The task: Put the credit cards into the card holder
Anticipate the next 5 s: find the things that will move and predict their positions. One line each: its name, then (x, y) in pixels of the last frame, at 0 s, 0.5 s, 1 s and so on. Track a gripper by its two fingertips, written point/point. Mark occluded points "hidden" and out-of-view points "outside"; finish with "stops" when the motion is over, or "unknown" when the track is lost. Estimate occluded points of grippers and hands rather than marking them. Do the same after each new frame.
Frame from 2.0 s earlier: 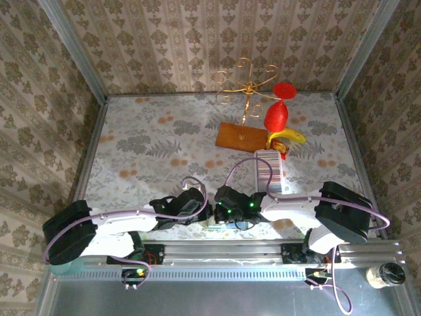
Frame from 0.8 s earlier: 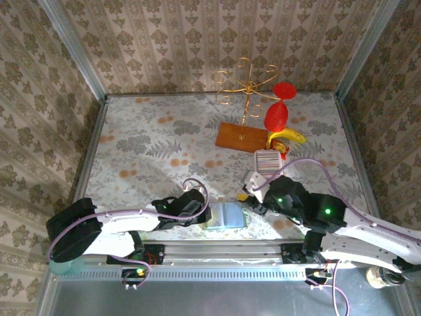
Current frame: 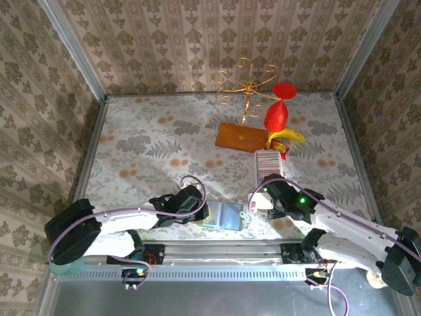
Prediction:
robot's left gripper: (208, 210)/(208, 210) (208, 210)/(209, 210) (209, 211)/(209, 210) (209, 211)/(209, 211) (209, 212)/(209, 212) (203, 213)/(206, 213) (197, 215)/(203, 214) (192, 217)/(202, 216) (196, 216)/(203, 216) stops
robot's right gripper: (270, 206)/(268, 182) (267, 202)/(264, 181) (268, 197)/(267, 185) (269, 195)/(268, 189) (269, 193)/(269, 191) (264, 200)/(264, 200) (253, 187)/(253, 187) (233, 196)/(233, 196) (225, 205)/(225, 205) (223, 206)/(223, 206) (232, 207)/(232, 207)

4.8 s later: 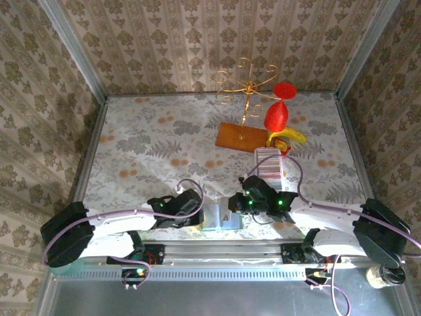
silver credit card: (225, 209) (224, 210) (223, 211) (222, 213) (220, 215) (219, 217) (217, 219) (216, 219) (212, 220) stops
robot's right gripper: (229, 205)/(229, 205) (229, 206)/(229, 206) (227, 207)/(227, 207) (226, 209)/(226, 209) (226, 212)/(226, 212) (225, 214)/(225, 214) (224, 216)/(225, 216) (221, 217)/(224, 217) (219, 217)/(221, 218) (216, 216)/(221, 217) (220, 219)/(222, 219)

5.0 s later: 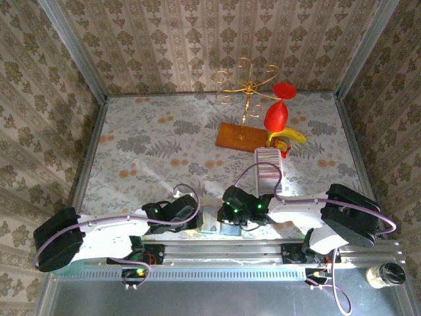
green card holder: (219, 221) (218, 220) (218, 220) (217, 220) (216, 220) (216, 220) (215, 220) (215, 220) (209, 221) stops
silver credit card: (210, 220) (210, 219) (209, 219) (208, 219) (207, 219) (207, 219) (207, 219) (205, 219) (198, 221) stops
robot's left gripper: (196, 219)/(201, 219) (195, 220)/(202, 219) (196, 220)/(202, 219) (196, 219)/(201, 217) (192, 219)/(199, 216) (196, 221)/(203, 219) (197, 220)/(203, 219) (201, 218)/(202, 217) (192, 219)/(192, 219) stops
robot's right gripper: (220, 219)/(222, 219) (218, 219)/(218, 219) (218, 219)/(218, 219) (217, 218)/(217, 218) (216, 218)/(216, 218) (216, 218)/(216, 218) (216, 218)/(216, 218) (215, 218)/(217, 218) (220, 209)/(230, 209) (216, 212)/(227, 211) (225, 216)/(230, 215)

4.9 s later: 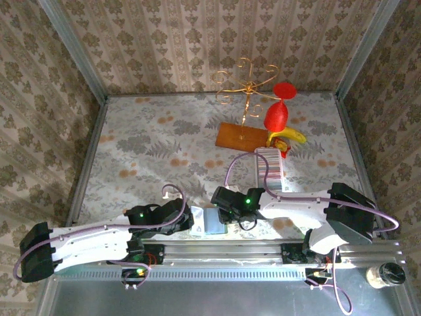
robot's left gripper: (192, 218)/(192, 218) (192, 218)/(192, 218) (192, 218)/(192, 218) (194, 218)/(199, 217) (215, 216)/(216, 216) (208, 218)/(209, 218) (208, 223)/(208, 223) stops
robot's right gripper: (224, 216)/(230, 215) (227, 214)/(231, 214) (231, 214)/(231, 214) (238, 219)/(238, 219) (236, 217)/(236, 217) (236, 217)/(236, 217) (233, 216)/(233, 216) (220, 216)/(220, 216) (214, 217)/(214, 217) stops

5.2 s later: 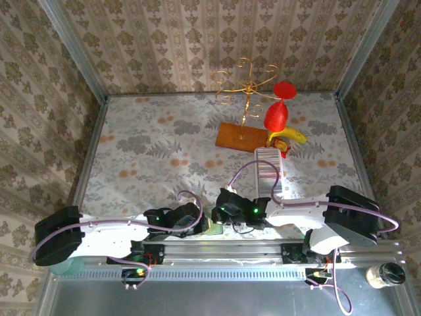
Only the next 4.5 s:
robot's left gripper: (208, 223)/(208, 223) (208, 223)/(208, 223) (208, 223)/(208, 223) (207, 223)/(207, 223) (206, 223)/(206, 223) (193, 218)/(194, 218) (156, 180)/(178, 172) (114, 158)/(138, 149) (112, 169)/(135, 163) (122, 155)/(145, 152)
robot's right gripper: (214, 216)/(214, 216) (214, 217)/(214, 217) (213, 217)/(213, 217) (212, 217)/(212, 217) (212, 219)/(212, 219) (212, 218)/(212, 219) (208, 194)/(222, 193) (266, 158)/(289, 155) (290, 162)/(315, 163) (277, 152)/(300, 150)

